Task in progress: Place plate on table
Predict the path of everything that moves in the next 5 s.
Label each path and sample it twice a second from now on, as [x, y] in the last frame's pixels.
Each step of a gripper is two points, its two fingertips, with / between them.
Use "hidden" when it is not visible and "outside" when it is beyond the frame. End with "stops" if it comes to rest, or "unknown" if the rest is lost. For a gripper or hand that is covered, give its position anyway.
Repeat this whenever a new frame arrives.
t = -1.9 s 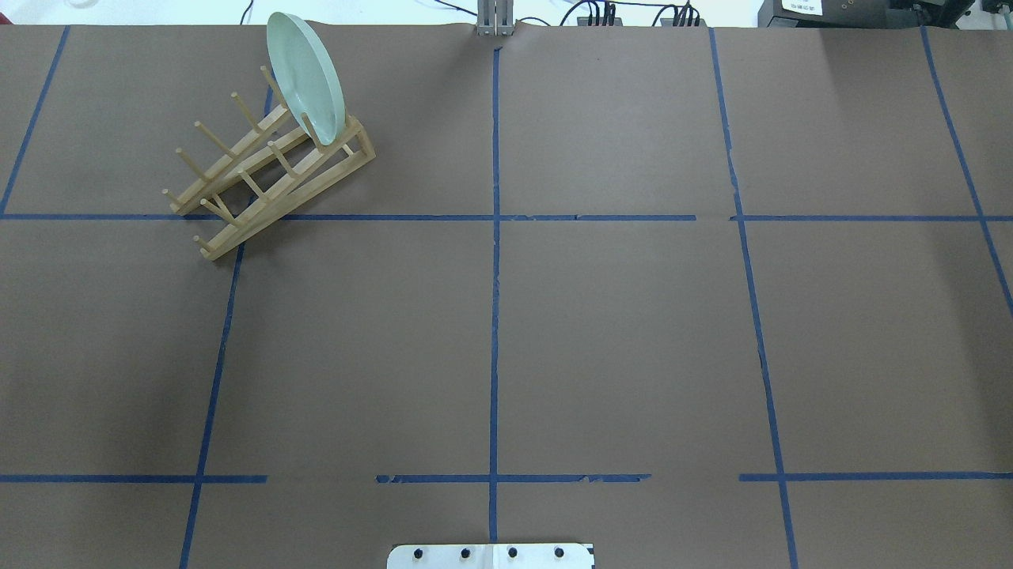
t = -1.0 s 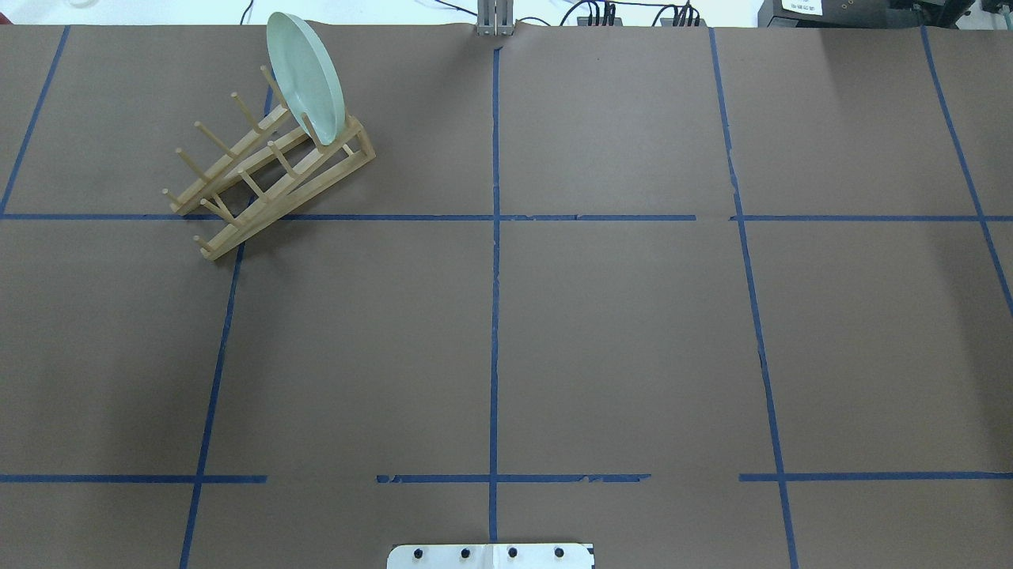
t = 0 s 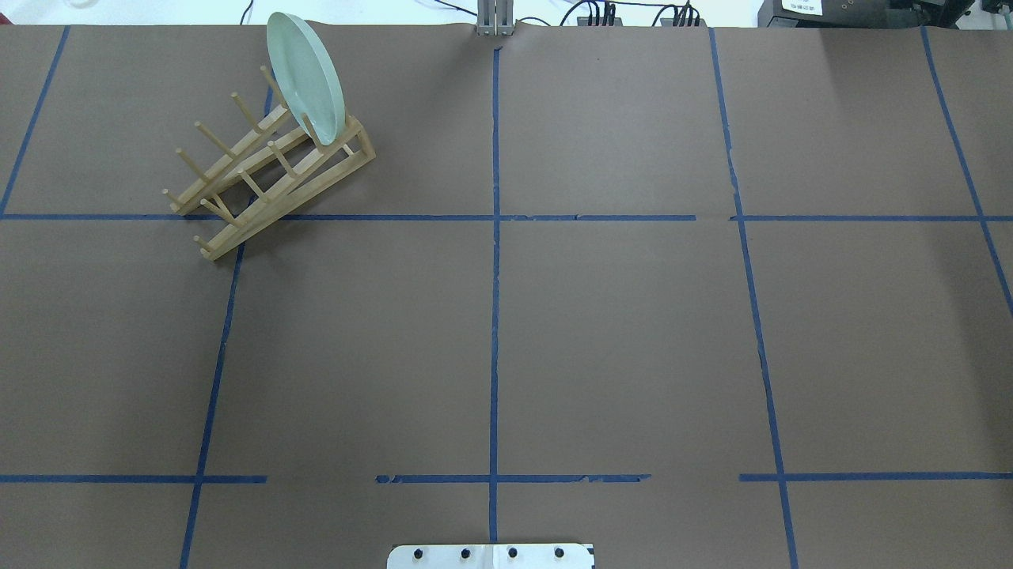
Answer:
pale green plate: [306, 77] [306, 77] [306, 77] [306, 77] [306, 77] [306, 77] [306, 77] [306, 77] [287, 54] [269, 22] [282, 62]
robot's left gripper: outside outside [101, 80]/[137, 49] [243, 68]/[261, 10] [291, 82]/[318, 32] [291, 74]/[317, 30] [293, 59]/[315, 22] [302, 45]/[312, 27] [298, 14]/[299, 13] outside outside

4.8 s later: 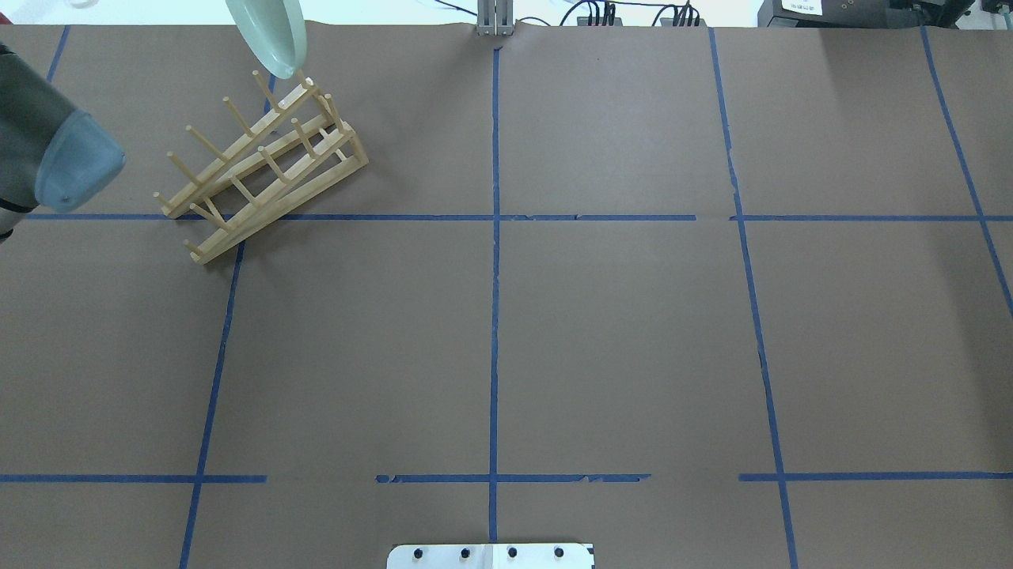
pale green plate: [264, 6] [303, 129] [341, 252] [366, 340] [356, 335] [346, 331] stops
robot's left gripper: outside [355, 104]/[356, 102] [402, 263]/[404, 262] [415, 312]/[416, 312] [389, 294]/[392, 293] [348, 264]/[401, 251] [189, 151]/[262, 150] outside outside outside outside

